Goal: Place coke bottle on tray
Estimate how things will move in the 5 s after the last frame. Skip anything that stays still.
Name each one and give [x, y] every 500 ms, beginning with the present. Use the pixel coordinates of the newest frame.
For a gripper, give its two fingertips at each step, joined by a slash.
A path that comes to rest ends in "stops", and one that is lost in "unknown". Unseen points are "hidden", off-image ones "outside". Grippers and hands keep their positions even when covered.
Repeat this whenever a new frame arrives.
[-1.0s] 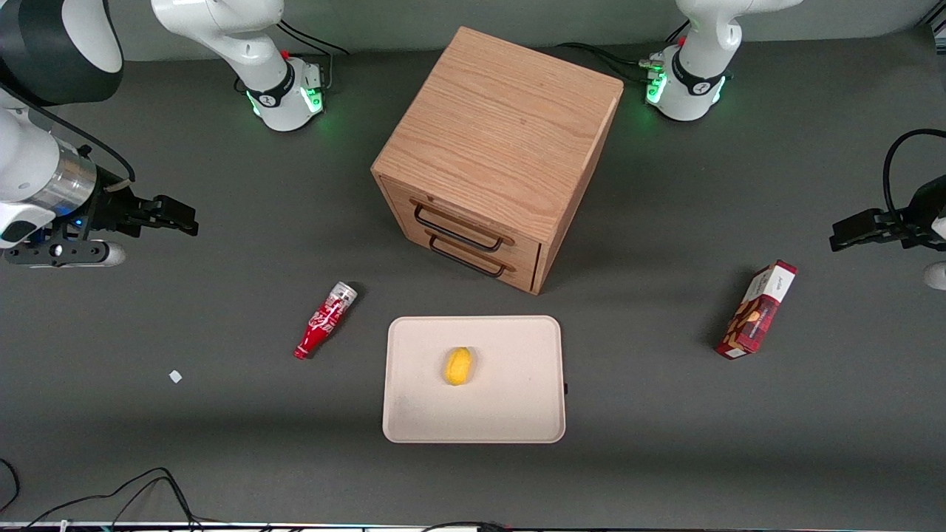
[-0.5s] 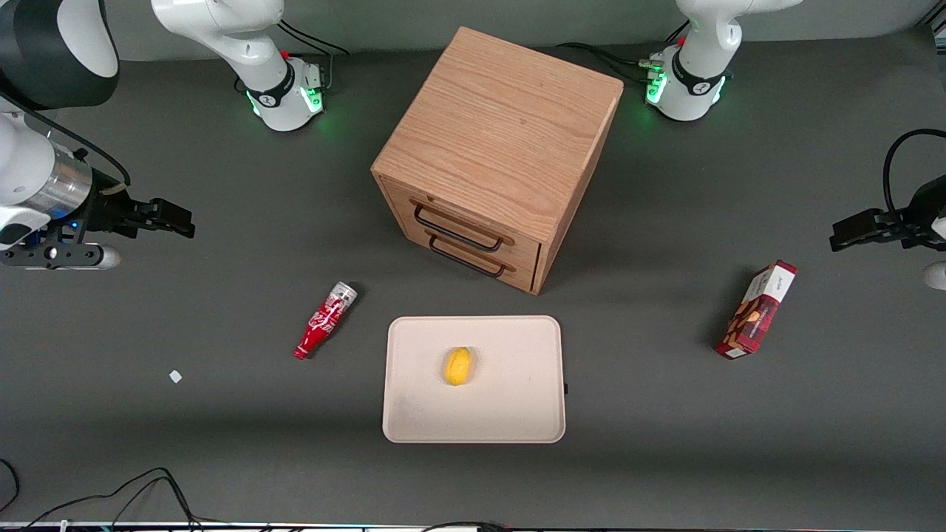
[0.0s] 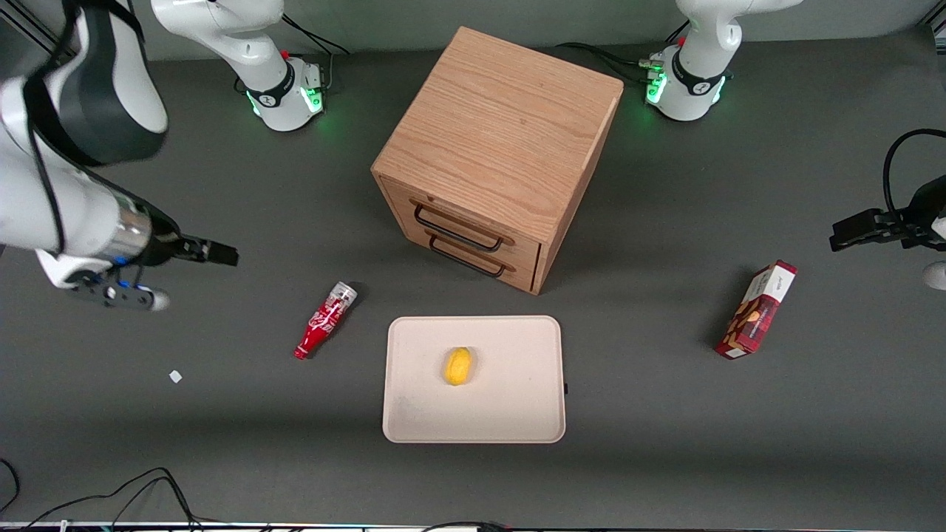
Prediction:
red coke bottle: [325, 319] [325, 319] [325, 319] [325, 319] [325, 319] [325, 319] [325, 320] [325, 321] [288, 313] [241, 304] [261, 319]
gripper: [187, 252]/[235, 260] [274, 302]/[317, 316] [300, 316]/[336, 332] [309, 308]/[342, 325] [314, 307]/[345, 324] [316, 308]/[347, 325] [320, 312]/[342, 323] [321, 313]/[340, 323] [296, 310]/[315, 320] [239, 290]/[264, 302] [242, 304]/[268, 314]

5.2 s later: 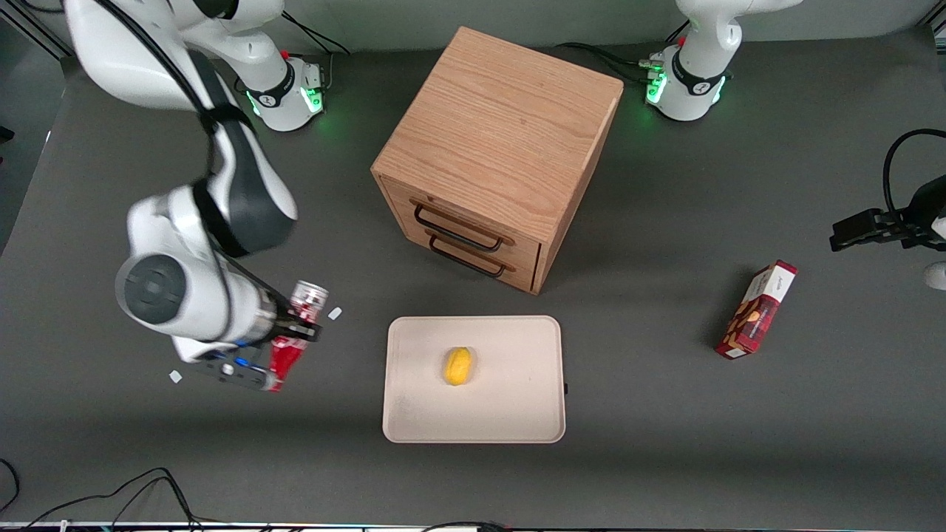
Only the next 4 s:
red coke bottle: [294, 334] [379, 377] [397, 385] [404, 386] stops
gripper: [290, 325]/[316, 333] [369, 368]/[393, 373] [390, 382]/[413, 381] [393, 381]/[416, 380] [389, 380]/[422, 379] [385, 380]/[424, 378] [384, 380]/[424, 378] [379, 378]/[420, 377] [309, 339]/[354, 340]

